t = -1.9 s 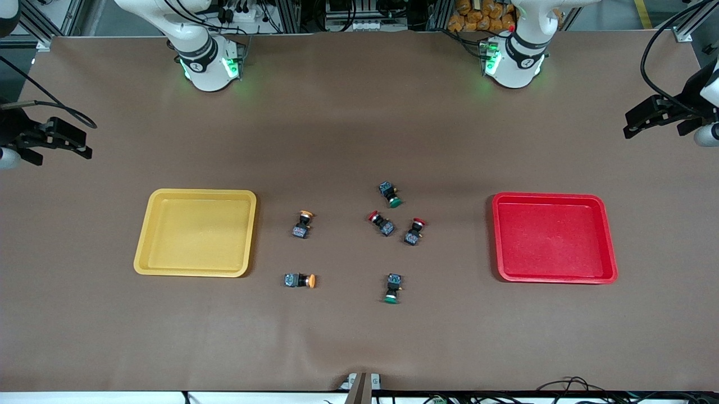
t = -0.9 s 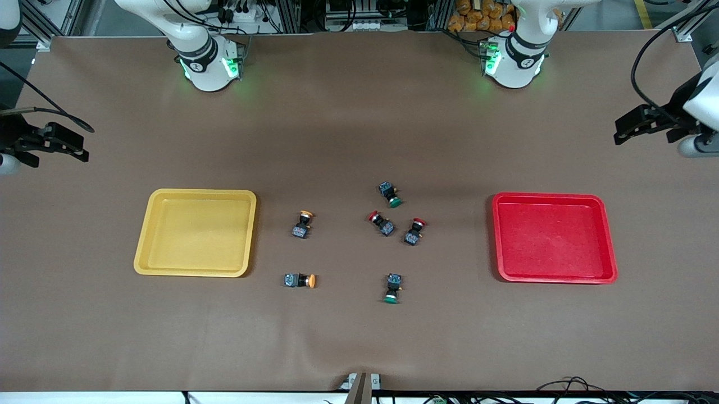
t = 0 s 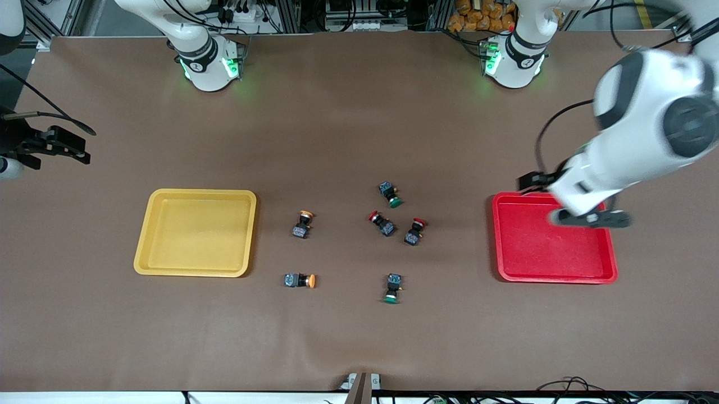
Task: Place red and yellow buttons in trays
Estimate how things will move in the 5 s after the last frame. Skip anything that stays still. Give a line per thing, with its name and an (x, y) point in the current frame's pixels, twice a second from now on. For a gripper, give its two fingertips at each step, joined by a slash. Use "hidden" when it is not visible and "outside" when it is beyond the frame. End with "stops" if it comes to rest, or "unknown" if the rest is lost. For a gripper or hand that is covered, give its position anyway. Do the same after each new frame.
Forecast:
red push button: (415, 232) (415, 232) (415, 232) (415, 232) hidden hidden hidden (502, 222) (550, 228) (576, 234) (565, 239)
robot's left gripper: (522, 193)/(562, 195) (455, 211)/(490, 215) (423, 223)/(455, 229) (409, 231)/(439, 236) (401, 230)/(430, 237) (404, 234)/(419, 238) (427, 235)/(442, 238) (497, 227)/(514, 228) (542, 228)/(558, 231) (568, 234)/(583, 235) (557, 239)/(572, 240)
robot's right gripper: (43, 165)/(88, 160) (45, 167)/(90, 162) (54, 177)/(97, 172) (96, 205)/(134, 200) (187, 234)/(220, 232) (272, 239)/(301, 241) (279, 239)/(307, 242) (288, 238)/(305, 240) (295, 233)/(296, 233) (273, 221)/(290, 222) (268, 222)/(295, 208)

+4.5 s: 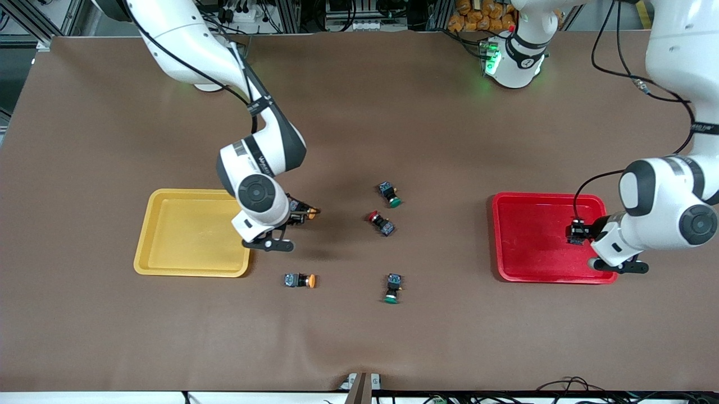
red push button: (576, 233) (566, 238) hidden hidden (561, 240) stops
yellow push button: (302, 215) (304, 211) (305, 209) (306, 209) (308, 210) (277, 215) (201, 225) (178, 237) (178, 246) hidden (178, 245)
robot's left gripper: (568, 234)/(584, 235) (557, 239)/(572, 240) (550, 239)/(581, 242) (498, 228)/(531, 223) (459, 224)/(485, 204) (403, 217)/(423, 193) (385, 221)/(403, 198) (377, 226)/(395, 203) (381, 237)/(398, 214) (380, 240)/(397, 217) (381, 237)/(392, 223)
robot's right gripper: (273, 221)/(290, 223) (268, 222)/(296, 208) (274, 221)/(297, 203) (283, 218)/(305, 200) (292, 213)/(304, 205) (274, 213)/(287, 207) (187, 219)/(203, 215) (168, 244)/(182, 241) (169, 245)/(186, 241) (183, 248)/(214, 243) (239, 251)/(268, 262)

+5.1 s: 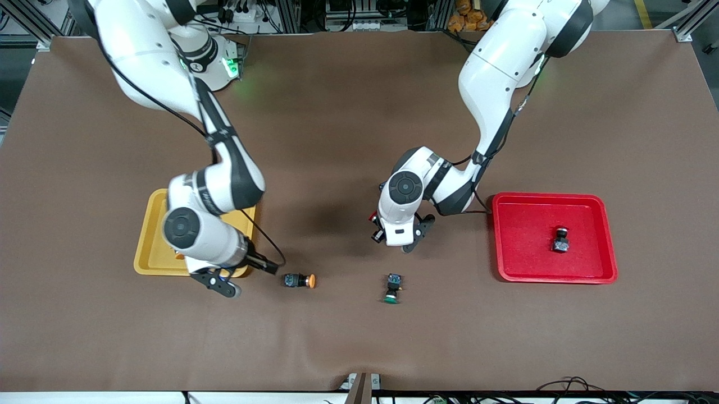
red push button: (382, 223) (387, 224) (451, 218) (511, 219) (534, 223) (532, 227) (529, 230) stops
yellow push button: (300, 281) (300, 281) (299, 277) (296, 277) (262, 265) (224, 248) (211, 240) stops
robot's left gripper: (381, 236)/(391, 224) (388, 236)/(396, 226) (446, 227)/(459, 218) (506, 232)/(521, 229) (529, 231)/(543, 231) (525, 235)/(538, 234) (522, 237)/(539, 236) (539, 233)/(572, 231) (581, 196)/(623, 194) (604, 163)/(651, 160) (597, 153)/(644, 151)
robot's right gripper: (245, 254)/(272, 267) (280, 263)/(291, 289) (299, 259)/(303, 287) (300, 273)/(302, 286) (269, 260)/(271, 274) (221, 237)/(227, 249) (209, 235)/(216, 244) (207, 225)/(221, 242) (165, 201)/(191, 216) (88, 173)/(124, 177) (37, 144)/(80, 143)

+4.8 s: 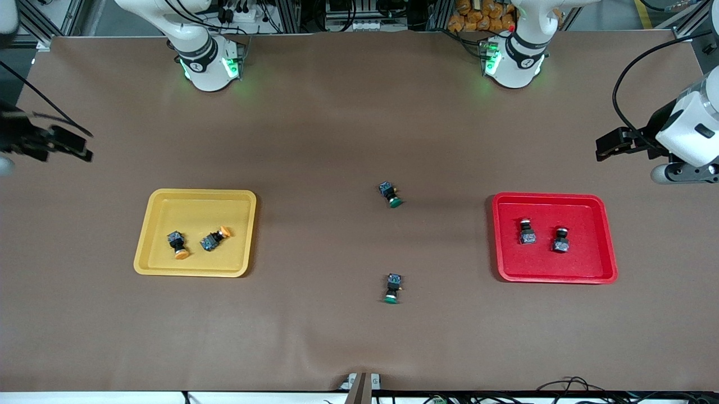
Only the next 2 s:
robot's left gripper: (599, 158)/(647, 155) (594, 142)/(641, 140) (595, 135)/(643, 133) (598, 137)/(647, 135) (602, 142)/(650, 140)
robot's right gripper: (50, 157)/(91, 157) (42, 135)/(85, 133) (50, 123)/(94, 119) (31, 116)/(77, 109) (17, 131)/(66, 124)

